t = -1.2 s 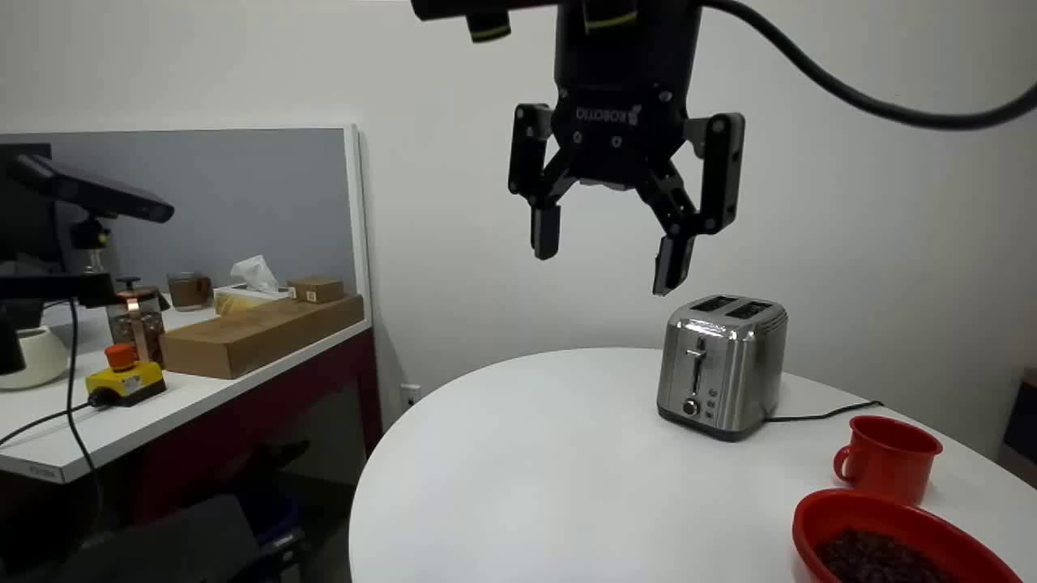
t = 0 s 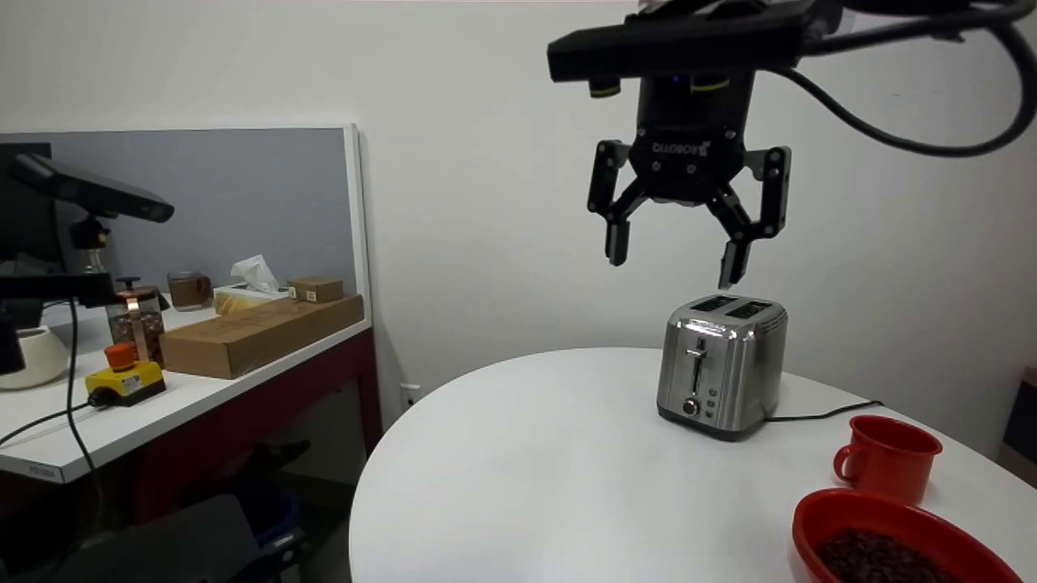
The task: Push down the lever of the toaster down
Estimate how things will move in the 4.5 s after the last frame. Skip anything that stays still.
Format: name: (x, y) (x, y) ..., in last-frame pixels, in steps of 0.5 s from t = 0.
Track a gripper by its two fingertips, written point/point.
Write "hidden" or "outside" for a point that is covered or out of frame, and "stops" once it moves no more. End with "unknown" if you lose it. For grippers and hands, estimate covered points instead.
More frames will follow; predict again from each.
silver toaster lever: (695, 353) (695, 353) (695, 353) (695, 353) (695, 353) (695, 356) (692, 372) (690, 387) stops
gripper: (722, 291)/(621, 270) (774, 282)/(689, 279) (749, 296)/(715, 296) (722, 314)/(720, 314) (720, 329)/(719, 329) (711, 348)/(711, 348) (706, 356)/(706, 356) (702, 387)/(701, 386) (702, 390)/(700, 389) (731, 382)/(699, 372)

